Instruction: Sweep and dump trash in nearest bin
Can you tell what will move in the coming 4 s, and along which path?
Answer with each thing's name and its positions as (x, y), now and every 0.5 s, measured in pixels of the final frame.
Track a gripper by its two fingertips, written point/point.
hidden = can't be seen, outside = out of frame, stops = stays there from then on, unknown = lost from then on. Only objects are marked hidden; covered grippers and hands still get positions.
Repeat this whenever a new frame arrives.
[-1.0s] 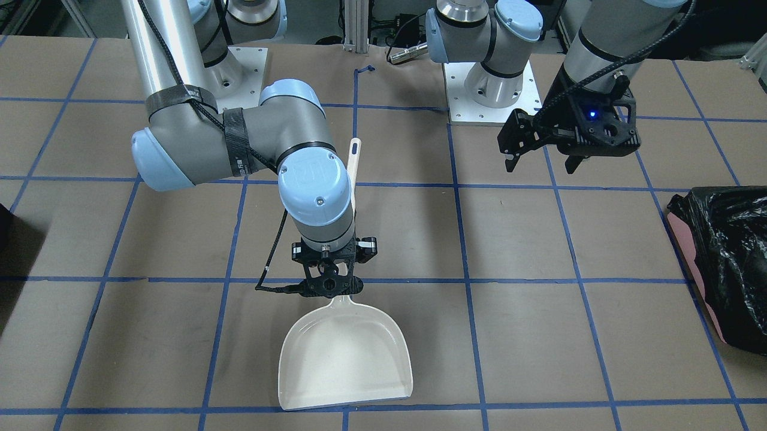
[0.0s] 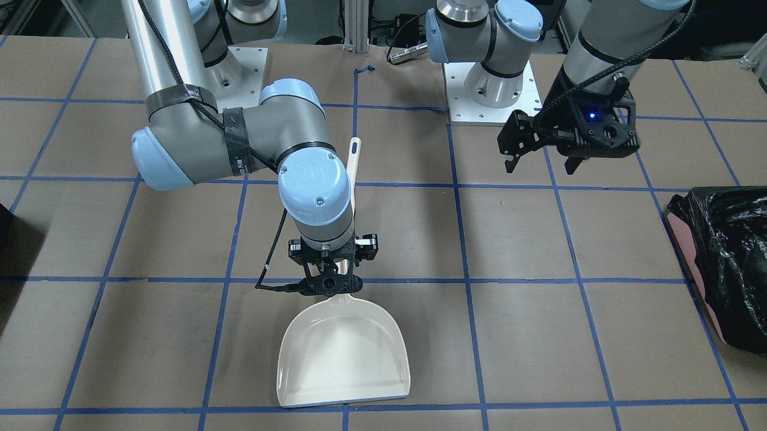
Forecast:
robot's right gripper: (355, 262)/(323, 264) (357, 260)/(318, 263) (341, 251)/(289, 254) (272, 229)/(213, 232) (220, 196)/(158, 198) (216, 191)/(154, 192) (204, 198)/(142, 195) stops

